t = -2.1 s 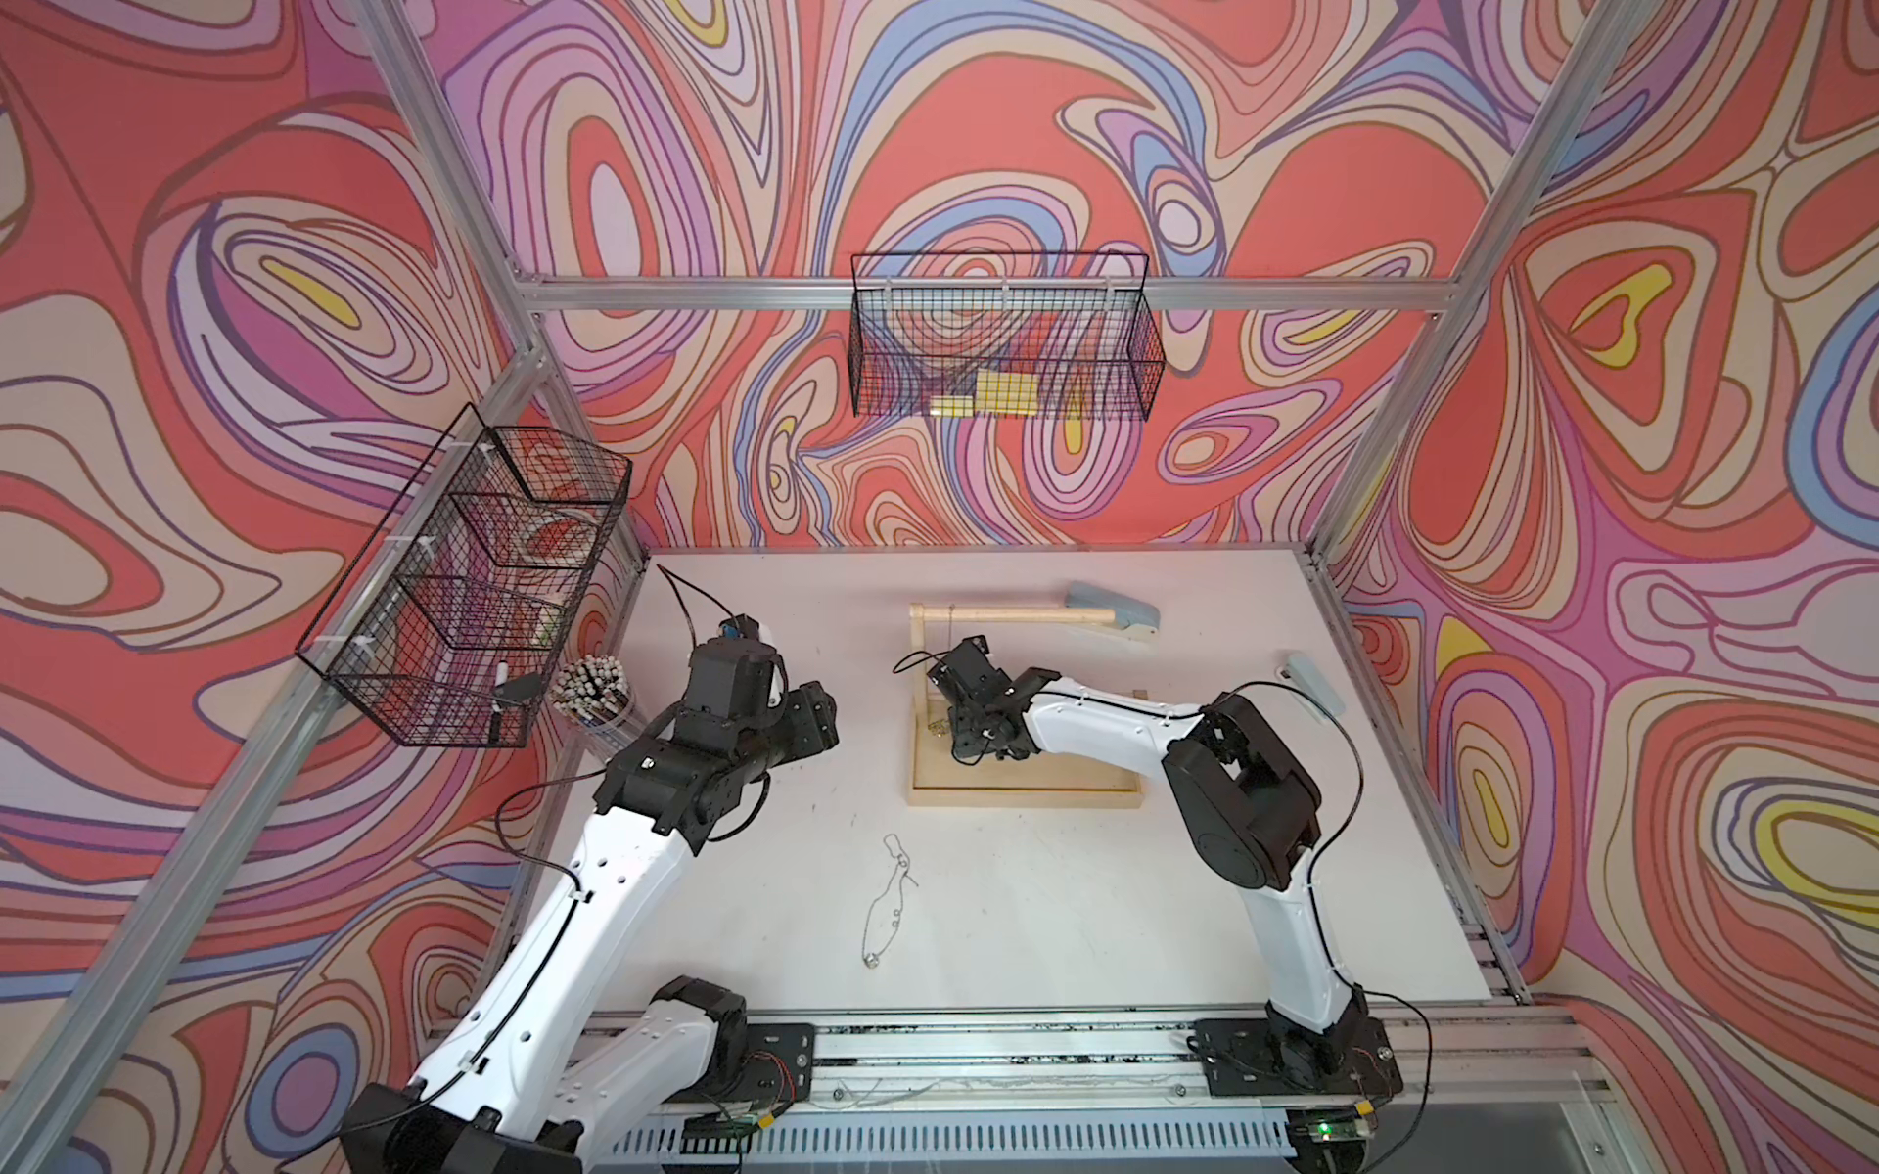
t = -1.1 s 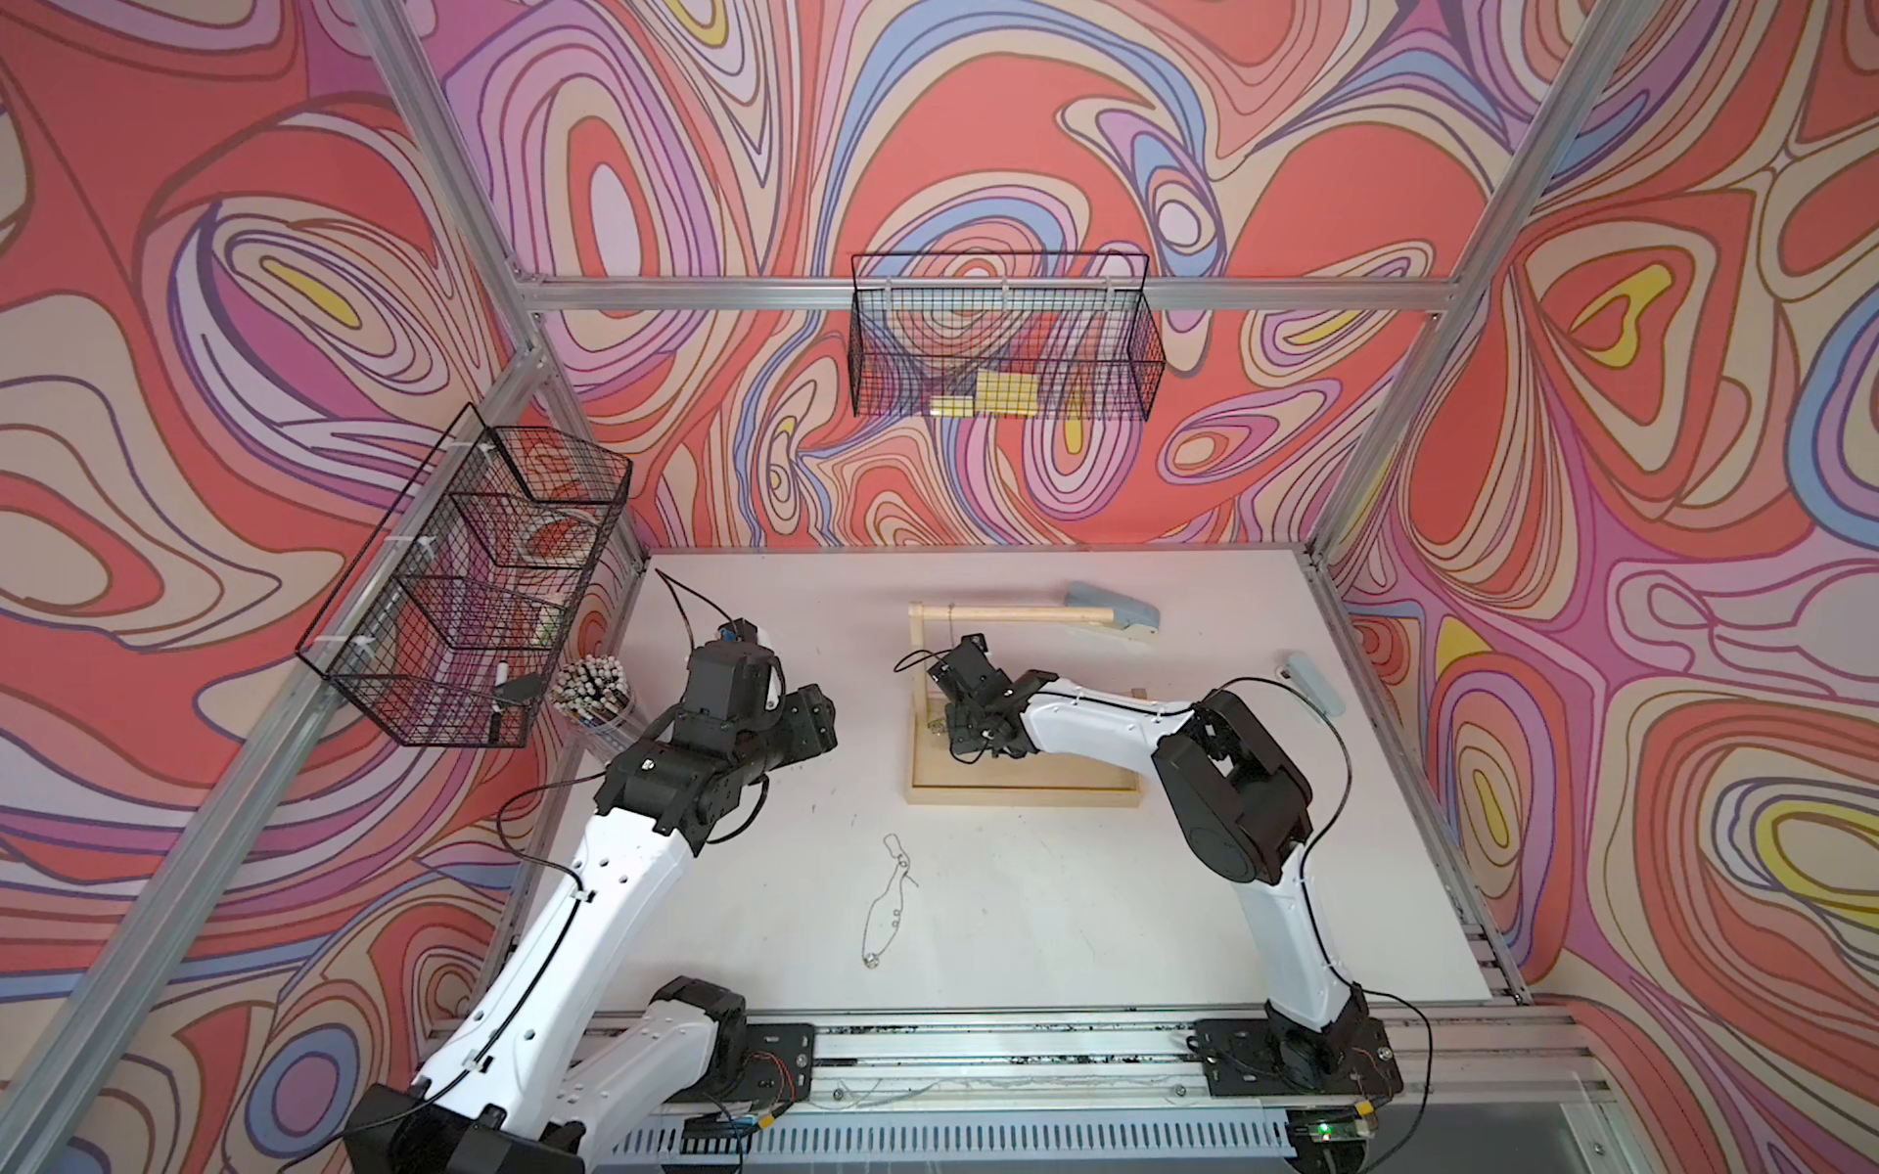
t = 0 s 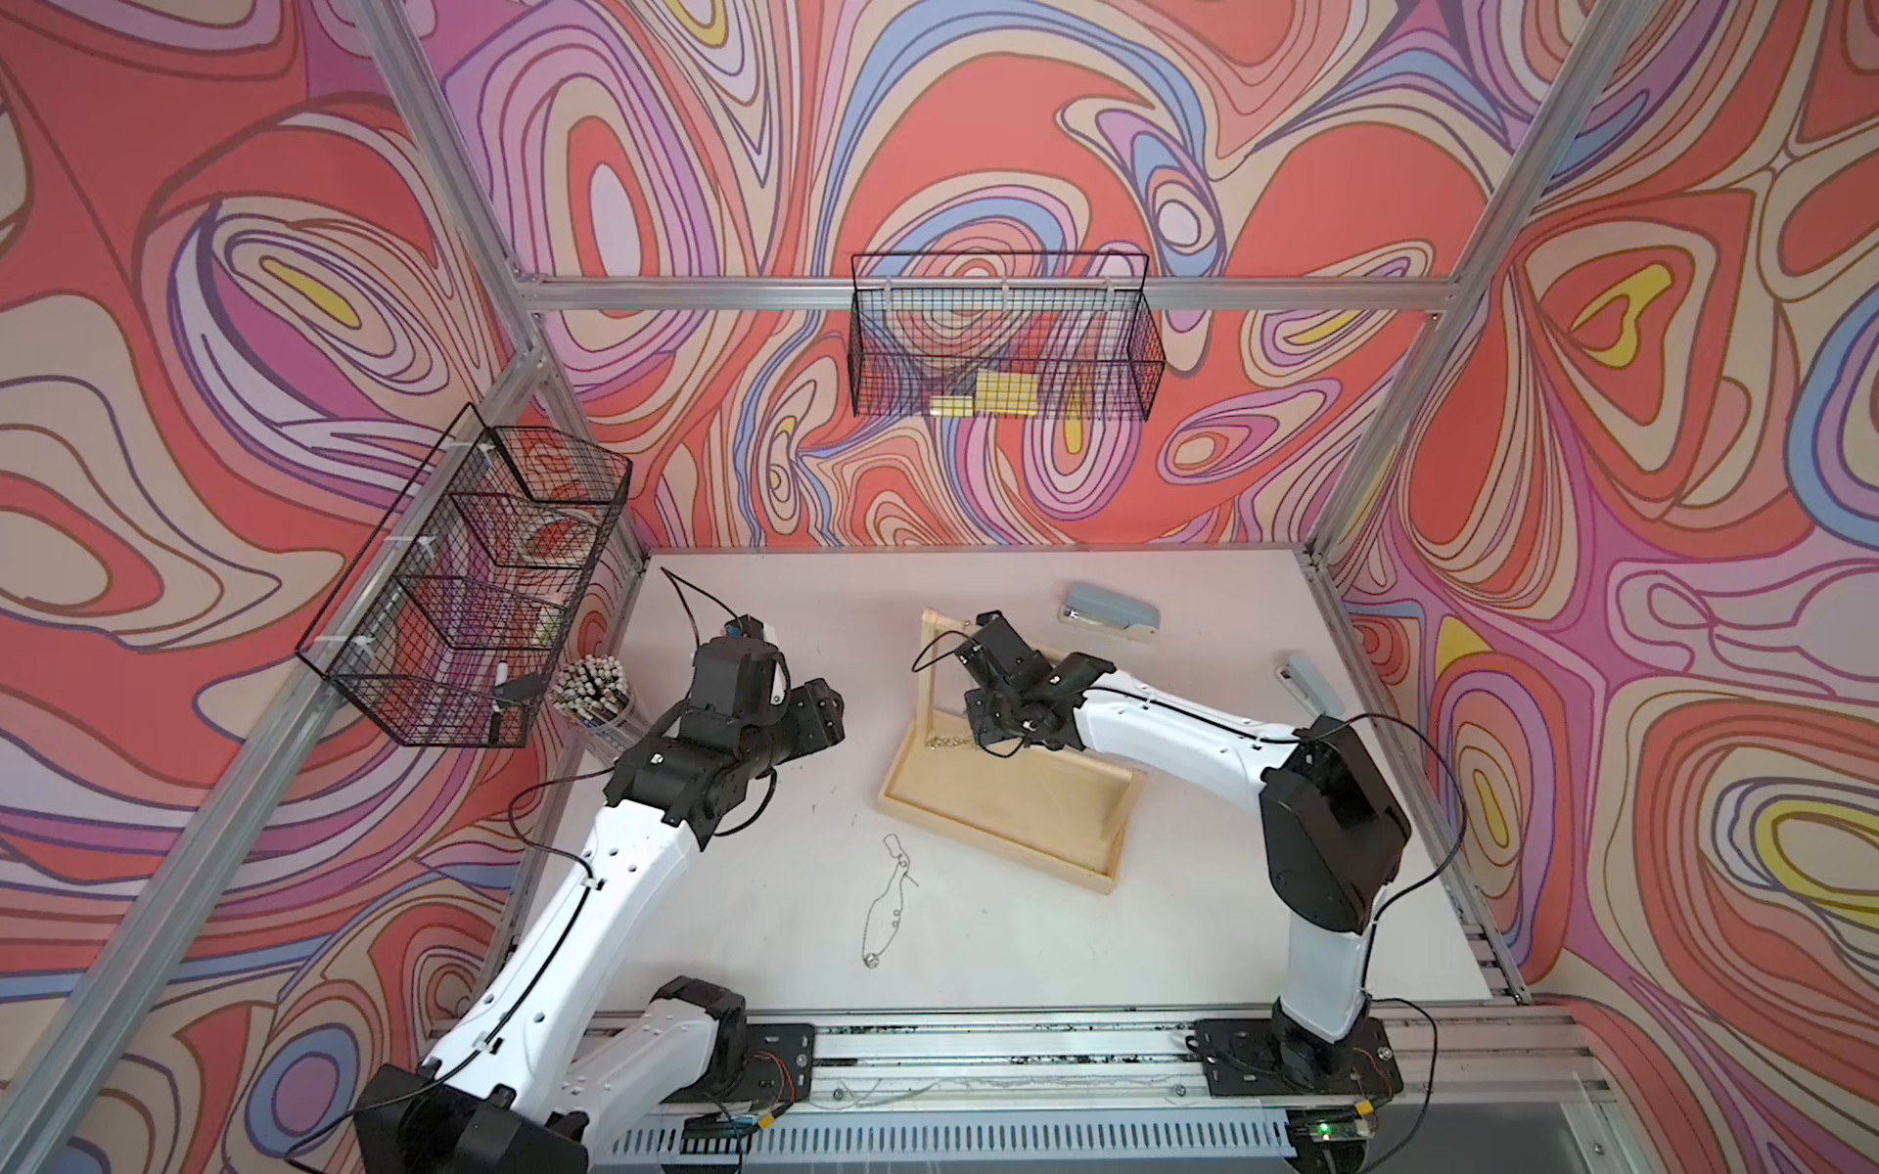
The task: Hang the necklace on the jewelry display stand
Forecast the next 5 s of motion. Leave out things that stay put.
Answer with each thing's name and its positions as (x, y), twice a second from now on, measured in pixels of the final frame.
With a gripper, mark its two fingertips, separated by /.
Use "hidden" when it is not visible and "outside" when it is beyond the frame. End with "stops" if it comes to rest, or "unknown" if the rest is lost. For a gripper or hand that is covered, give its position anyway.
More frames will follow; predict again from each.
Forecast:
silver link chain necklace: (957, 740) hidden hidden hidden hidden (975, 778) (973, 780) (969, 784) (978, 792) (978, 745) (1001, 681)
robot's left gripper: (793, 717)/(840, 701) (822, 731)/(860, 717) (843, 741)/(858, 735) (888, 786)/(888, 786) (914, 768)/(915, 768) (923, 749)/(923, 749) (923, 736)/(923, 736) (921, 731)/(921, 730) (922, 729)/(923, 729) (922, 722)/(922, 721) (915, 716)/(915, 716)
robot's right gripper: (994, 708)/(996, 708) (969, 722)/(970, 722) (957, 729)/(958, 728) (963, 739)/(964, 738) (963, 750)/(964, 750) (963, 764)/(964, 763) (969, 774)/(970, 774) (970, 777)/(971, 776) (989, 788)/(991, 787) (989, 721)/(990, 721) (1015, 605)/(1016, 604)

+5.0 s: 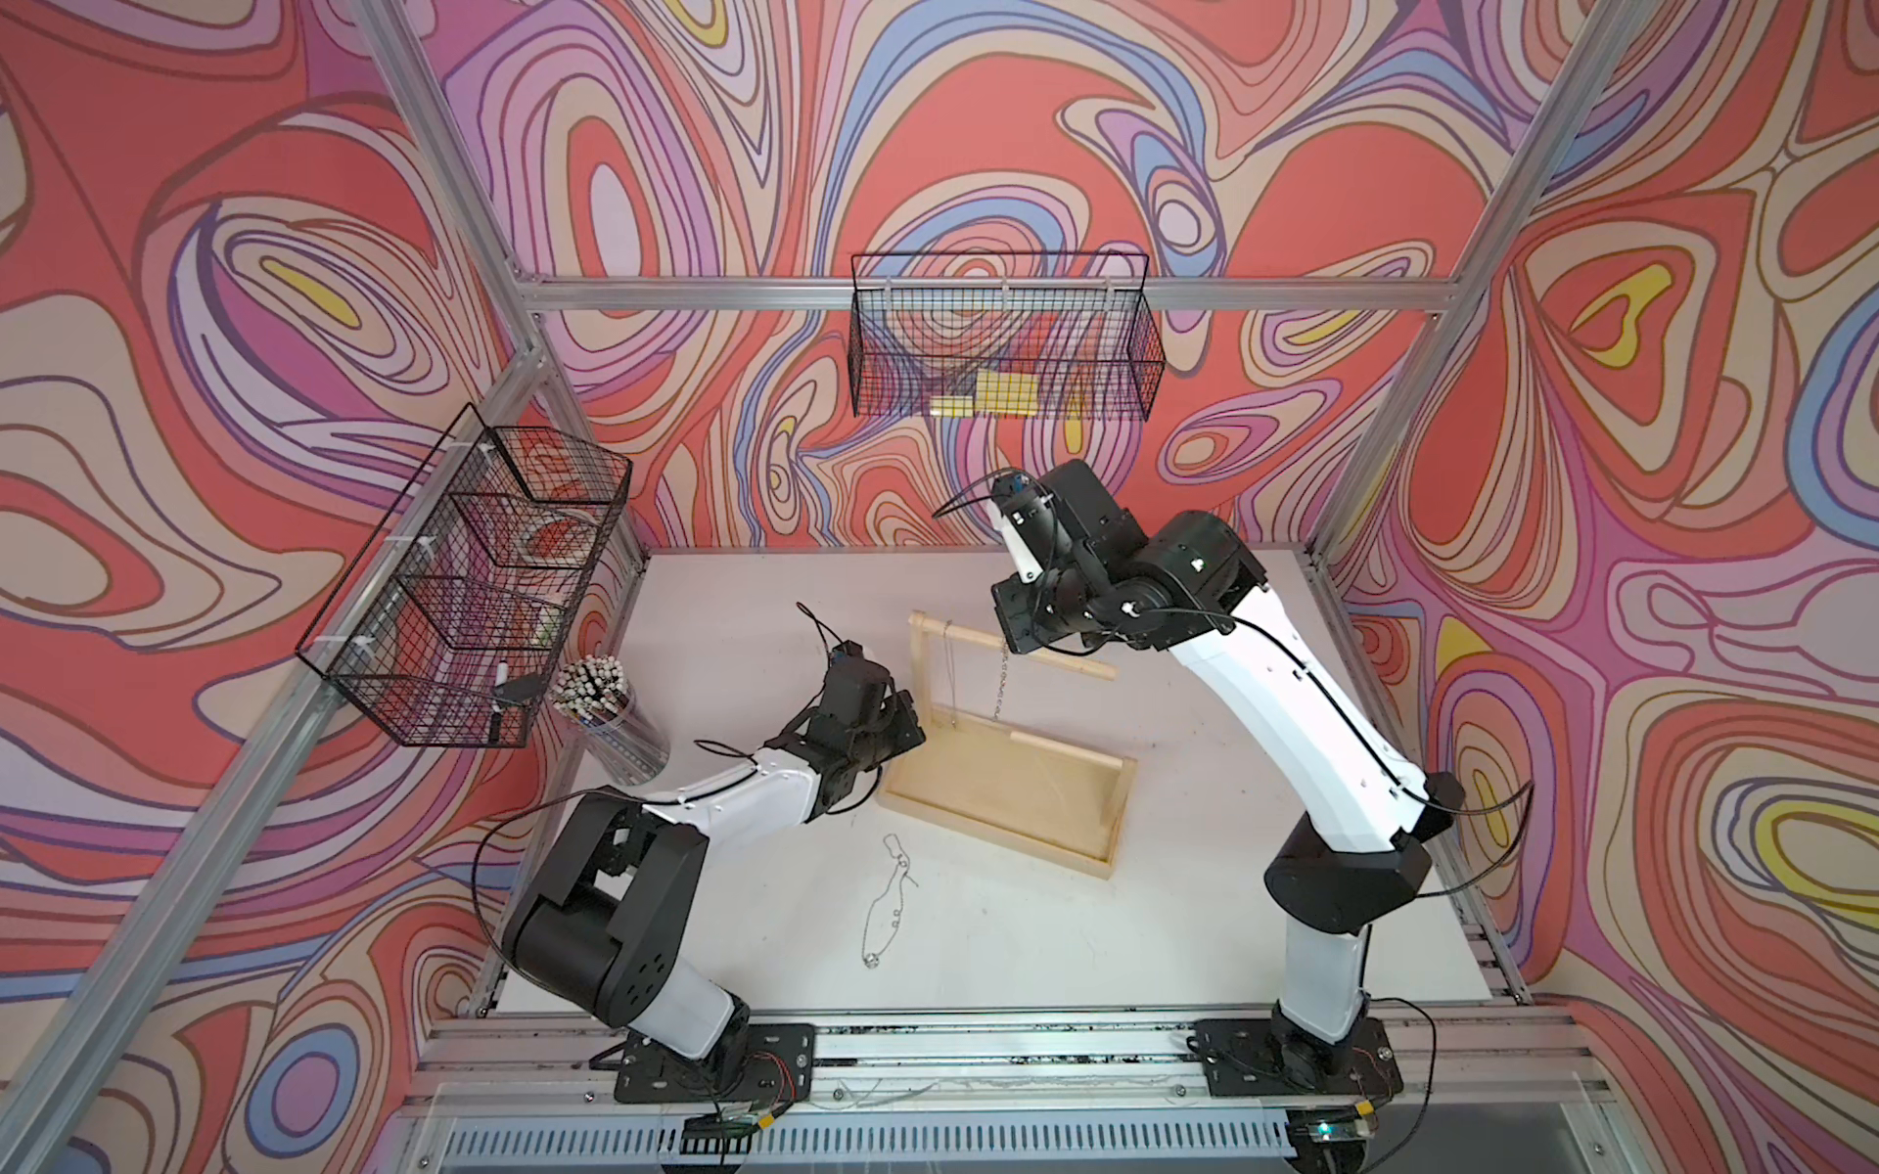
silver link chain necklace: (1001, 681) (1004, 664) (1013, 644) (1011, 658) (1008, 677) (1008, 689) (1004, 694) stops
robot's left gripper: (915, 716)/(915, 716) (911, 719)/(911, 719) (910, 720)/(911, 720) (908, 725)/(908, 725) (908, 726)/(908, 726) (908, 726)/(908, 726) (908, 726)/(908, 726) (907, 726)/(908, 726) (899, 726)/(902, 725) (894, 739)/(894, 739) (889, 749)/(889, 749)
robot's right gripper: (1015, 604)/(1016, 604) (1027, 511)/(1028, 511) (1061, 476)/(1062, 476) (1036, 550)/(1038, 550) (1037, 567)/(1038, 566) (1029, 602)/(1030, 602) (1023, 607)/(1025, 606) (1015, 611)/(1030, 606) (1030, 590)/(1063, 581) (1112, 685)/(1131, 682) (1120, 813)/(1121, 813)

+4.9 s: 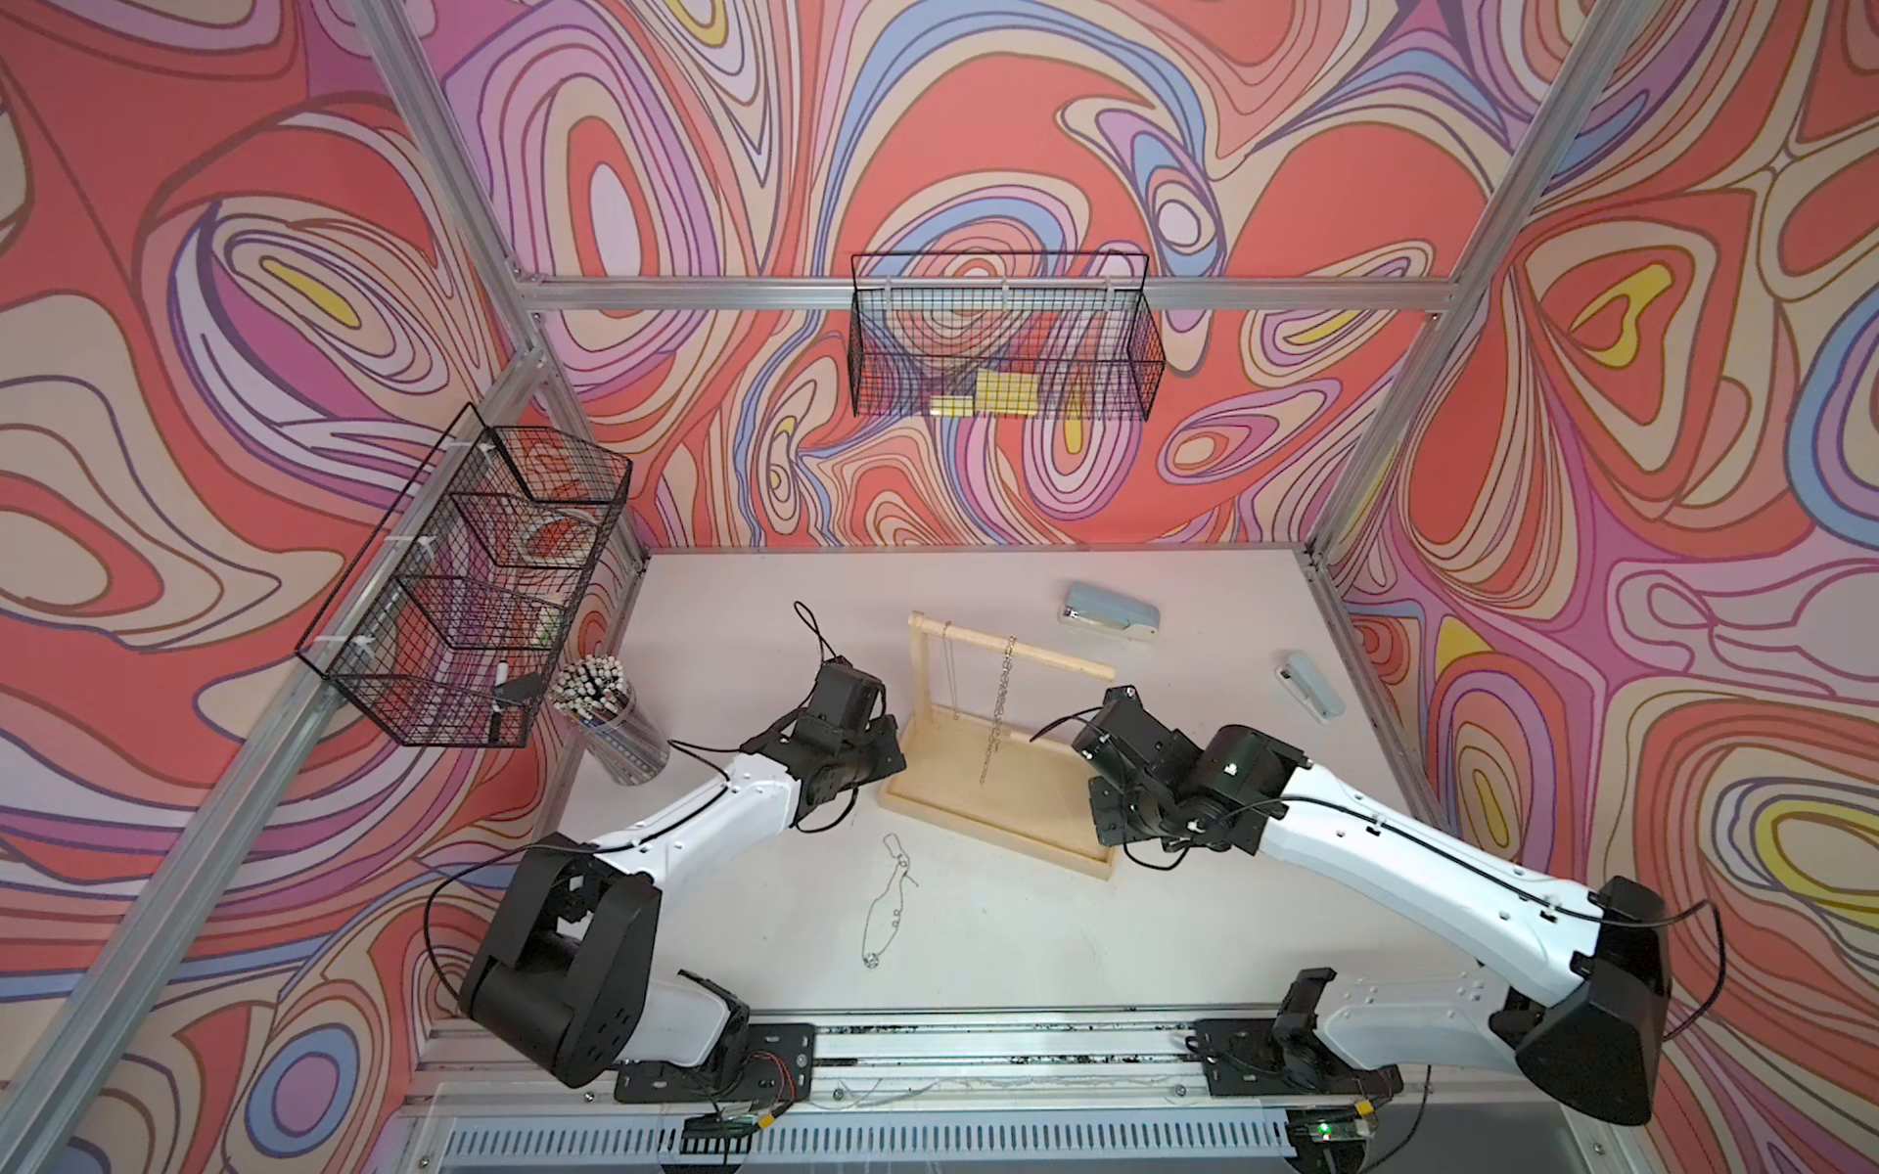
wooden jewelry display stand: (1007, 748) (1007, 748) (1004, 743) (1001, 730) (998, 719) stops
silver link chain necklace: (998, 710) (1007, 690) (1004, 690) (996, 677) (987, 666) stops
robot's left gripper: (889, 749)/(889, 748) (889, 749)/(890, 749) (890, 750)/(891, 750) (889, 755)/(889, 755) (891, 756)/(891, 756) (833, 766)/(883, 748) (737, 811)/(791, 776) (703, 850)/(753, 805) stops
robot's right gripper: (1116, 805)/(1118, 805) (1119, 809)/(1120, 809) (1129, 783)/(1130, 783) (1123, 749)/(1125, 749) (1119, 722)/(1120, 722) (1067, 772)/(1113, 764) (945, 827)/(988, 813) (900, 868)/(940, 851) (887, 875)/(917, 860) (900, 868)/(902, 867) (916, 854)/(918, 854)

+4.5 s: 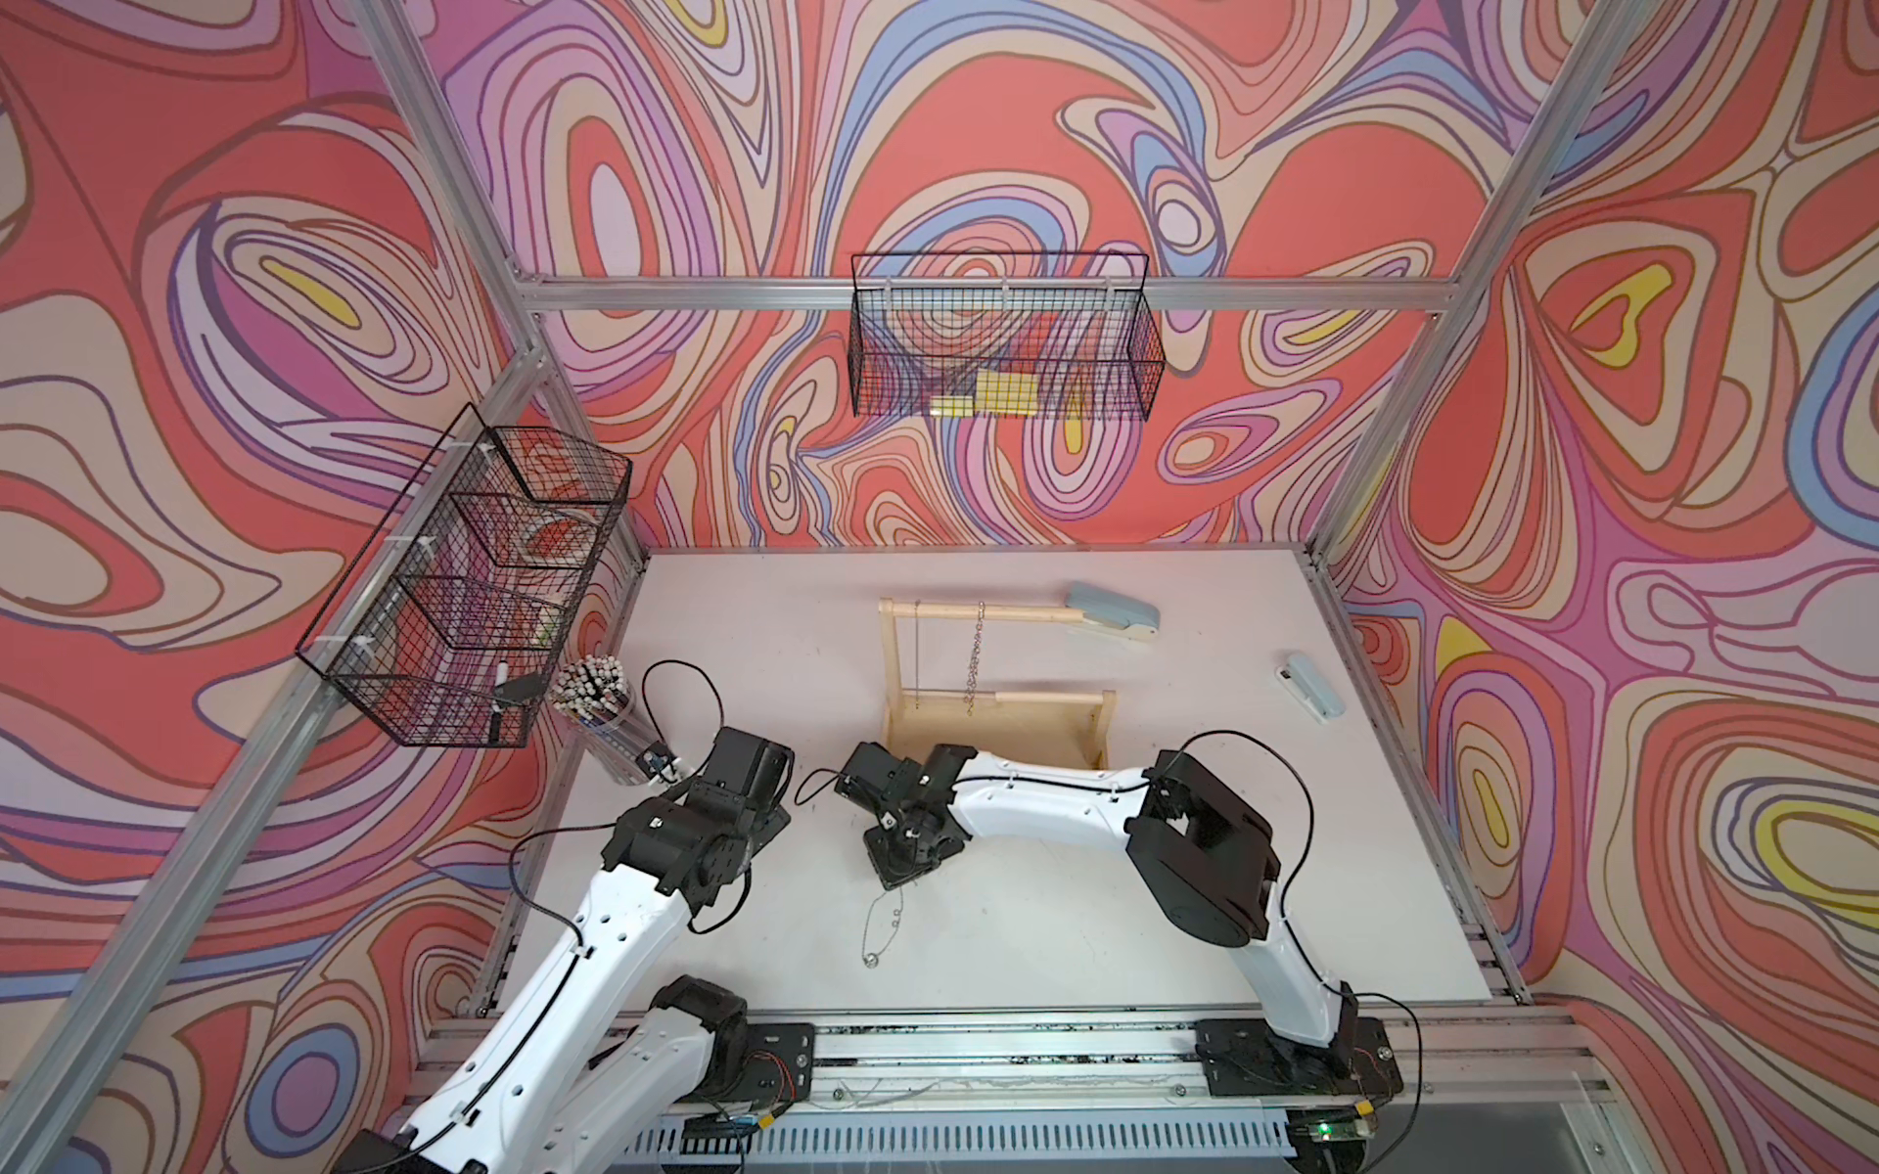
thin necklace with pendant: (887, 898) (887, 898) (887, 898) (887, 898) (887, 900) (887, 903) (893, 901) (901, 825) (901, 798) (921, 763) (930, 744)
robot's left gripper: (706, 851)/(755, 807) (707, 849)/(755, 806) (712, 839)/(757, 800) (714, 837)/(758, 798) (716, 836)/(760, 797) (711, 835)/(755, 796) (709, 838)/(753, 798) (746, 818)/(790, 783) (813, 764)/(853, 742) (843, 736)/(880, 722) (877, 694)/(908, 687)
robot's right gripper: (900, 868)/(901, 867) (917, 857)/(918, 857) (891, 848)/(919, 833) (884, 867)/(911, 851) (893, 872)/(901, 867) (904, 867)/(905, 866) (909, 835)/(910, 835) (897, 773)/(899, 772) (897, 730)/(898, 729) (925, 691)/(926, 690) (932, 675)/(934, 674)

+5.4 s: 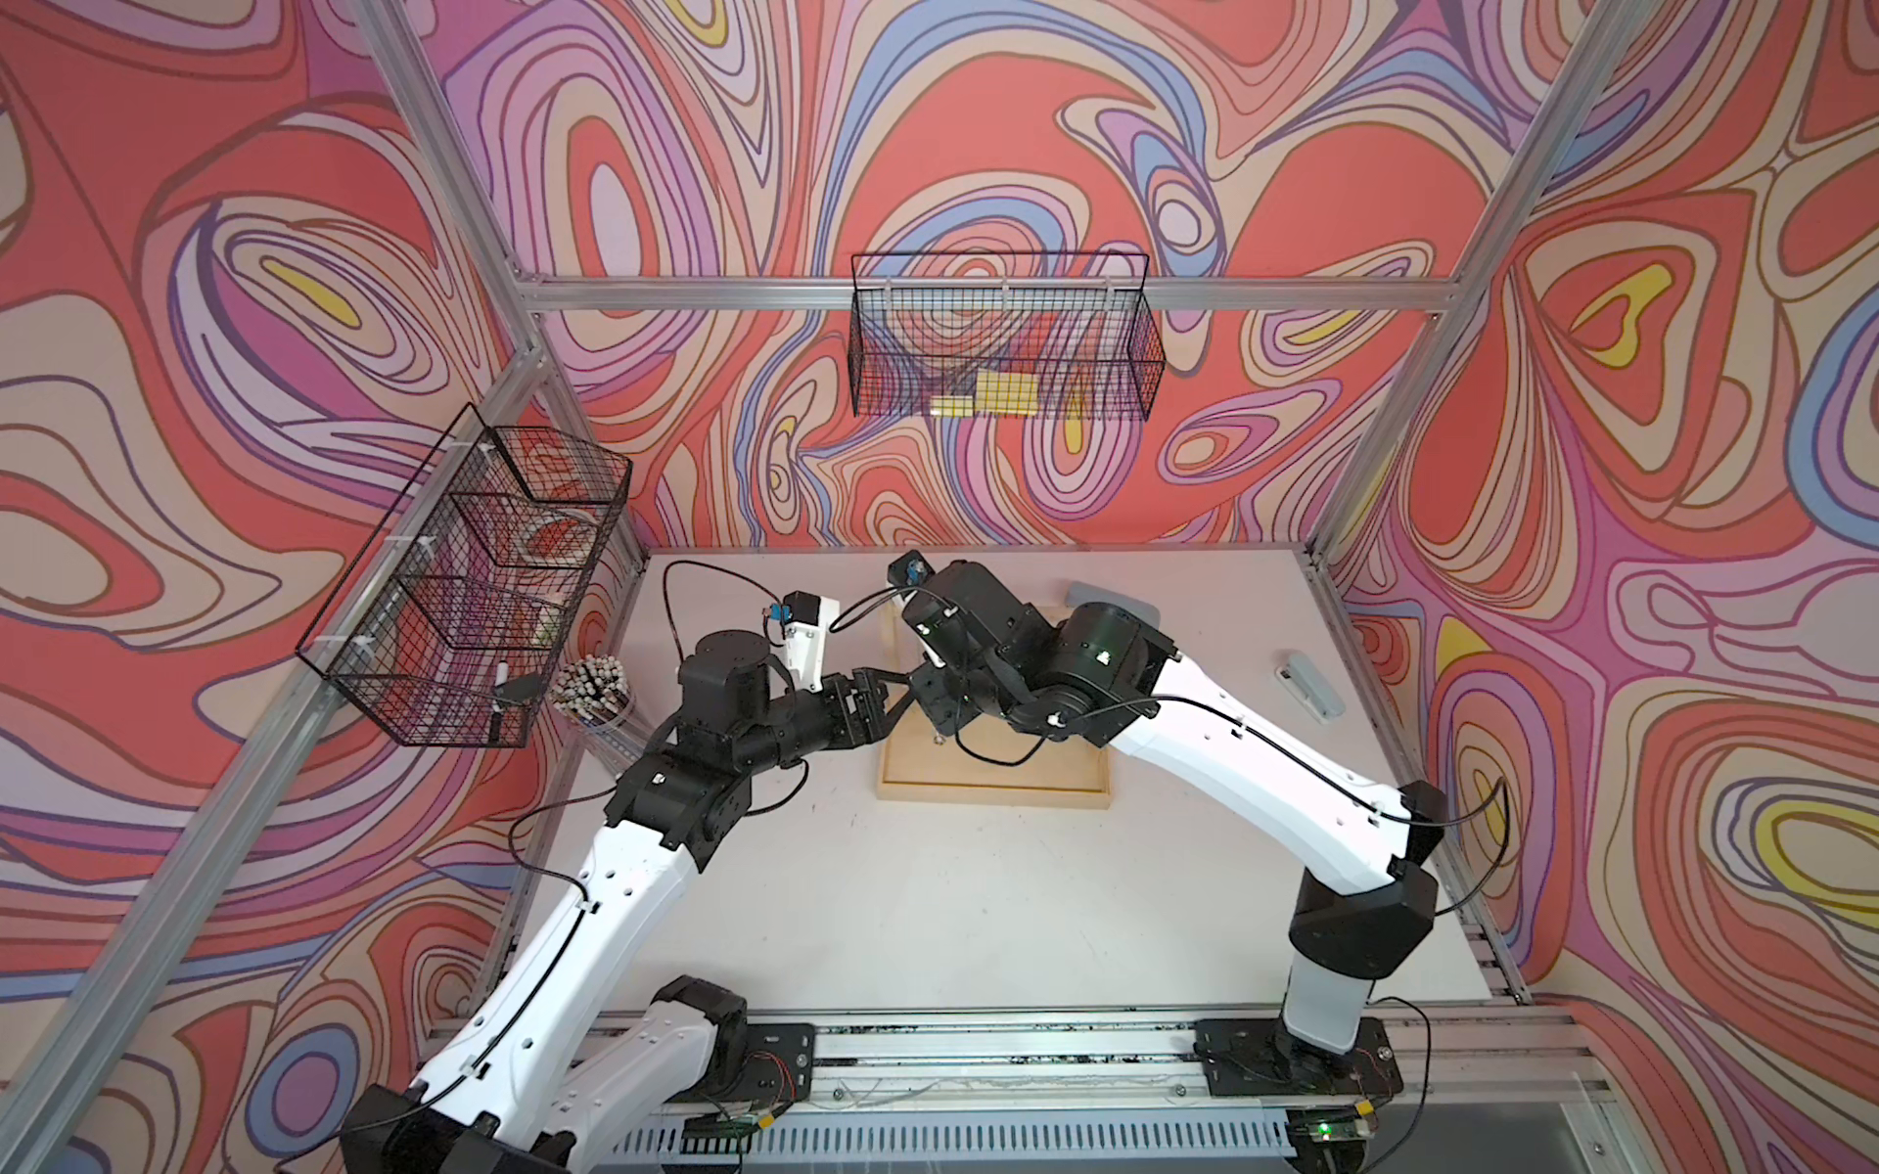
thin necklace with pendant: (936, 725) (919, 740) (929, 736) (940, 724) (951, 716) (951, 713) (937, 706) (969, 702) (942, 707) (948, 707) (959, 705)
robot's left gripper: (888, 690)/(920, 685) (900, 677)/(934, 674) (899, 670)/(933, 667) (900, 667)/(935, 664) (908, 661)/(943, 658) (921, 664)/(957, 664) (929, 649)/(965, 648) stops
robot's right gripper: (934, 664)/(935, 663) (936, 658)/(937, 657) (939, 657)/(940, 656) (941, 653)/(942, 652) (941, 652)/(943, 651) (947, 645)/(949, 644) (950, 638)/(952, 637) stops

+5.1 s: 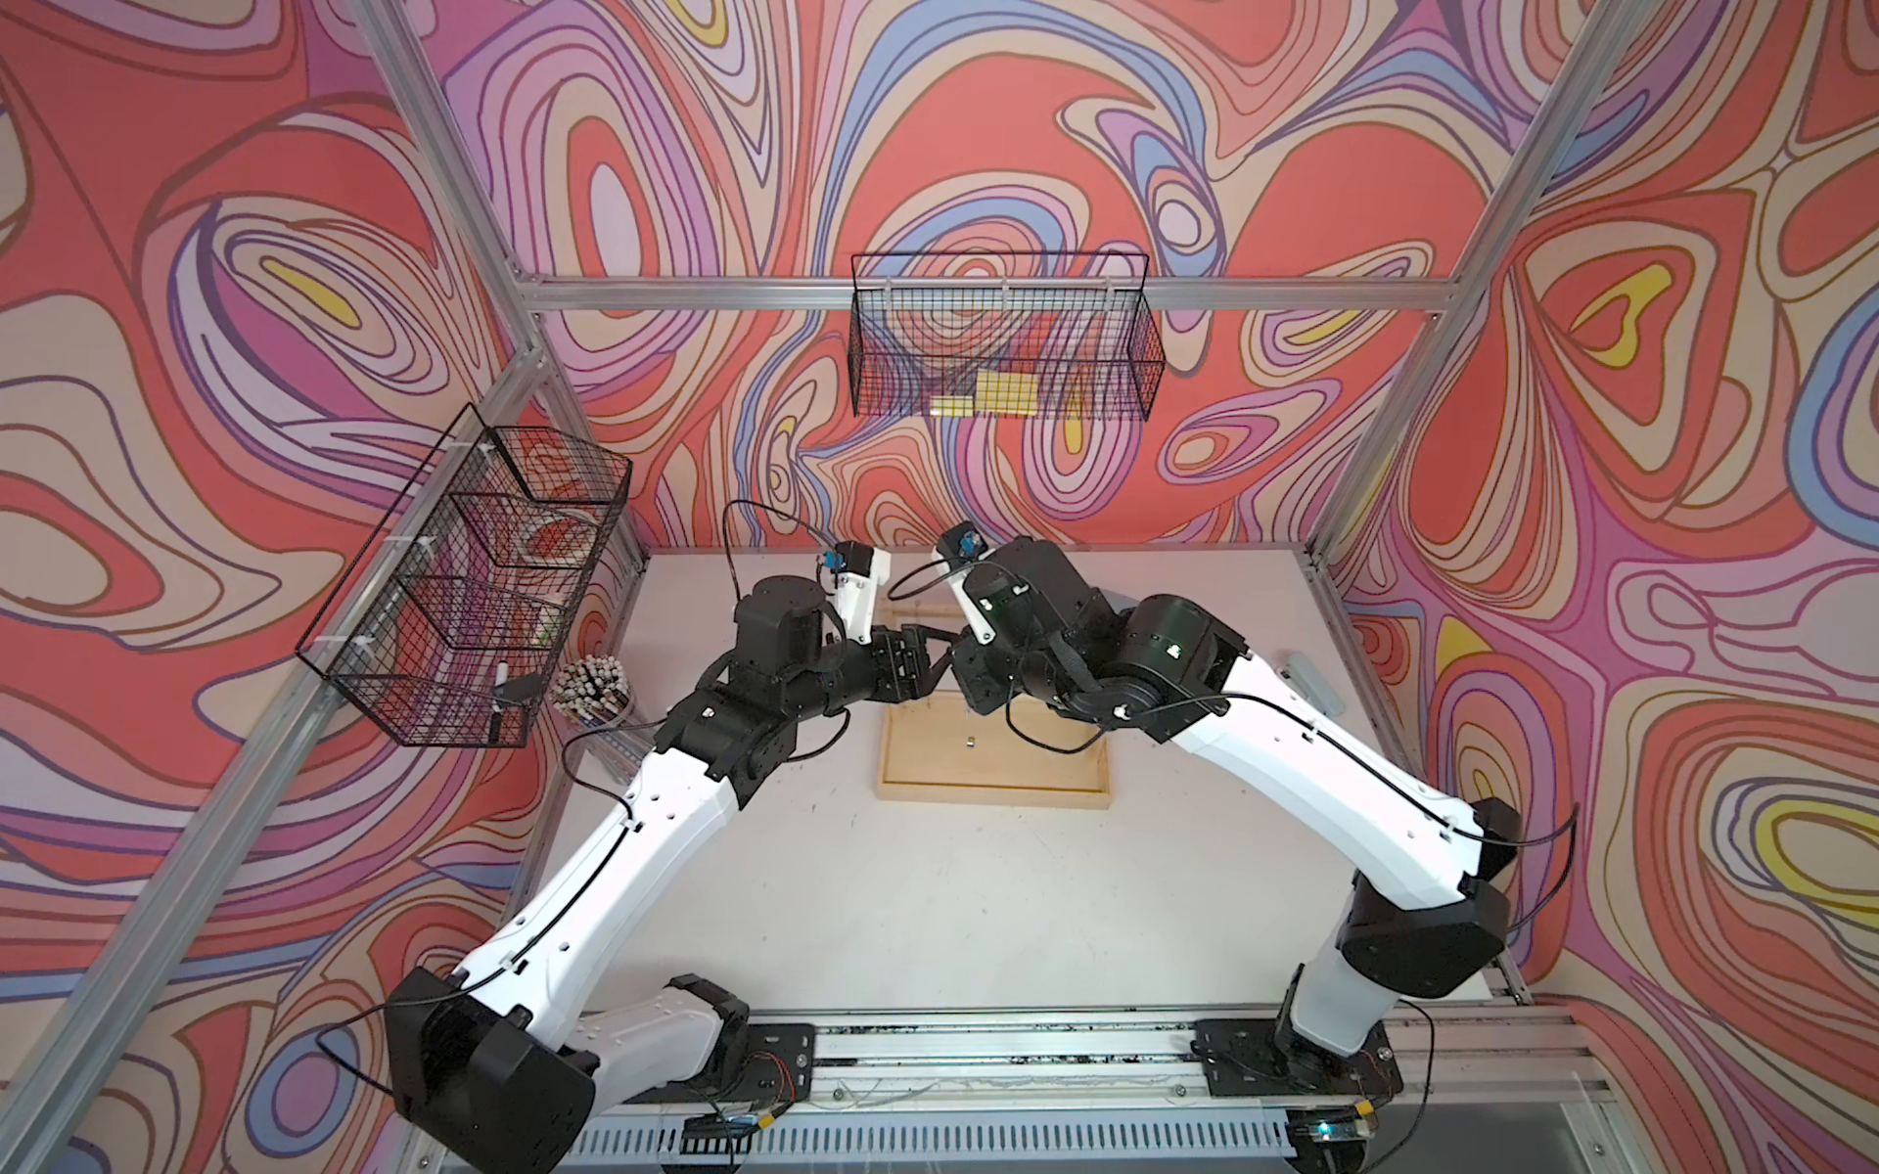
thin necklace with pendant: (963, 704) (948, 701) (975, 701) (953, 699) (977, 704) (968, 692) (958, 686) (980, 678) (1003, 659) (1060, 637) (1072, 625)
robot's left gripper: (924, 642)/(962, 642) (926, 643)/(963, 642) (926, 648)/(964, 648) (929, 647)/(966, 647) (944, 649)/(981, 650) (949, 640)/(986, 640) (962, 627)/(990, 628) (994, 614)/(996, 615) (1033, 601)/(1034, 601) (1076, 575)/(1077, 576) (1096, 566)/(1096, 567)
robot's right gripper: (964, 640)/(966, 639) (970, 634)/(971, 633) (971, 633)/(972, 632) (970, 633)/(971, 632) (971, 630)/(972, 629) (970, 631)/(971, 630) (971, 630)/(972, 629) (997, 619)/(998, 619) (1035, 592)/(1037, 592) (1078, 560)/(1079, 560) (1099, 548)/(1100, 547)

